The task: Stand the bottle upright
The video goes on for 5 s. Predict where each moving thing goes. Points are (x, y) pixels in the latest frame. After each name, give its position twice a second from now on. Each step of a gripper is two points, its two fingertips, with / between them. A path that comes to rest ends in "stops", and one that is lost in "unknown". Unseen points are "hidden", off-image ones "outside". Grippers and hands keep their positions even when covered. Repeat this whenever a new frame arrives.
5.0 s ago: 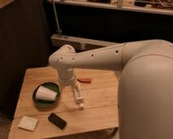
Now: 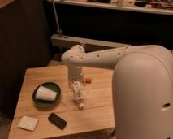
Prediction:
robot's right gripper: (69, 87)/(84, 85) (70, 88)/(85, 86) (70, 90)/(85, 87) (71, 91)/(85, 88) (71, 91)/(85, 88) (71, 91)/(85, 89) (71, 92)/(85, 89) (71, 93)/(85, 90) stops

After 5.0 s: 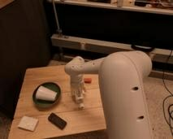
clear plastic bottle with white cap: (79, 94) (79, 94) (79, 93) (80, 93) (80, 92) (80, 92) (80, 91) (81, 90) (81, 90) stops
robot's right gripper: (71, 93)/(85, 91) (71, 94)/(85, 91) (72, 94)/(84, 92) (76, 94)/(80, 93) (77, 93)/(80, 92) (77, 91)/(81, 91) (76, 91)/(83, 90) (78, 89)/(83, 88) (78, 90)/(83, 89) (81, 87)/(82, 87) (82, 86)/(83, 86)

